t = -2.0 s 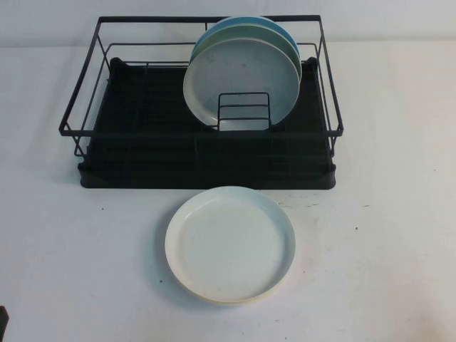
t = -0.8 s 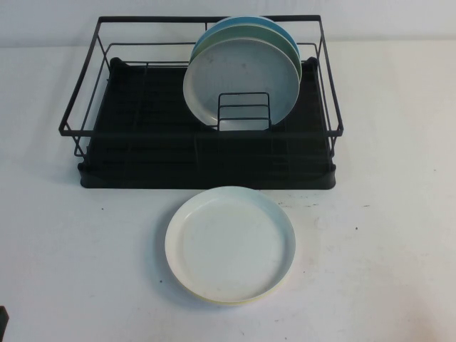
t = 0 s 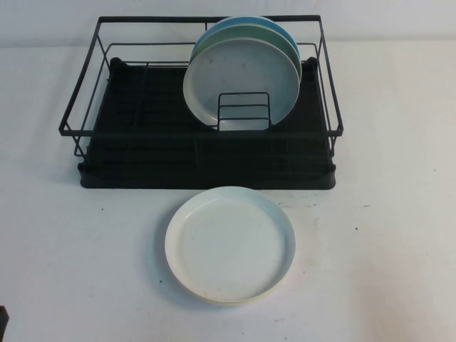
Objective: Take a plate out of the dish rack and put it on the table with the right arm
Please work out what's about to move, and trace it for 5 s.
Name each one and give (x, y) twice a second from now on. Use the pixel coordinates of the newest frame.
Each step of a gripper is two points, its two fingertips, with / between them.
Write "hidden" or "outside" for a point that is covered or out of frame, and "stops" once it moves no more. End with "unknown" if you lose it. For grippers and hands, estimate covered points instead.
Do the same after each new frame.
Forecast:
grey plate: (241, 85) (241, 85) (241, 85) (241, 85) (241, 85) (241, 85) (241, 85) (237, 86) (239, 104) (244, 133) (243, 168)
robot's right gripper: outside (443, 142)/(443, 142) (290, 75)/(290, 75) (264, 49)/(274, 31) (266, 56)/(275, 36) (267, 60)/(277, 40) (269, 66)/(278, 47) (270, 63)/(273, 58) (272, 21)/(275, 15) outside (295, 173)/(302, 173)

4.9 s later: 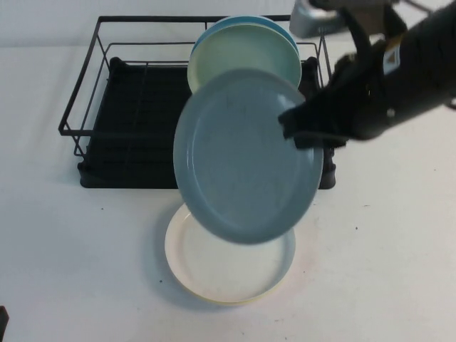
grey plate: (248, 156) (224, 216) (224, 226) (225, 236) (226, 244) stops
robot's right gripper: (300, 137)/(306, 135) (270, 211)/(276, 212) (266, 223)/(272, 224) (268, 232)/(289, 236) (294, 212)/(315, 212) (426, 262)/(426, 262) outside outside outside outside outside

